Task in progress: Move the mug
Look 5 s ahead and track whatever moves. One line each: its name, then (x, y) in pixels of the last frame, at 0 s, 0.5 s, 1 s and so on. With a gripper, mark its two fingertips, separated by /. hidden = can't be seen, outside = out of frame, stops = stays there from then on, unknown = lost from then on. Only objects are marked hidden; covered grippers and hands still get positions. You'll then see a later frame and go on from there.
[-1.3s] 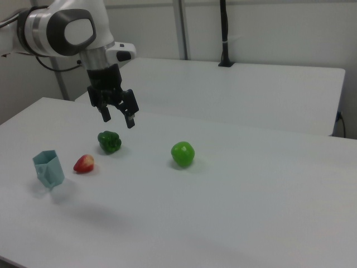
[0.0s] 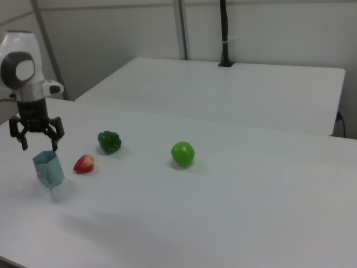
light blue hexagonal mug: (49, 169) (49, 169) (49, 169) (49, 169) (50, 158) (64, 149) (115, 141) (165, 133) (190, 157) (202, 176) (204, 179)
gripper: (55, 150)/(27, 149) (46, 170)/(22, 172) (50, 177)/(30, 179) (47, 181)/(37, 182) (47, 181)/(40, 182) (52, 157)/(46, 157) (99, 128)/(92, 128) (154, 143)/(148, 142) (187, 181)/(181, 179) (192, 193)/(187, 190) (195, 197)/(186, 193)

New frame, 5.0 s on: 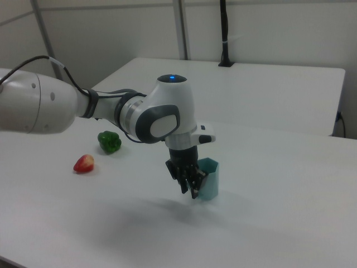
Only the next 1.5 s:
gripper: (195, 197)/(186, 193) (203, 179)/(181, 169) (145, 141)/(124, 134) (121, 132)/(97, 125)

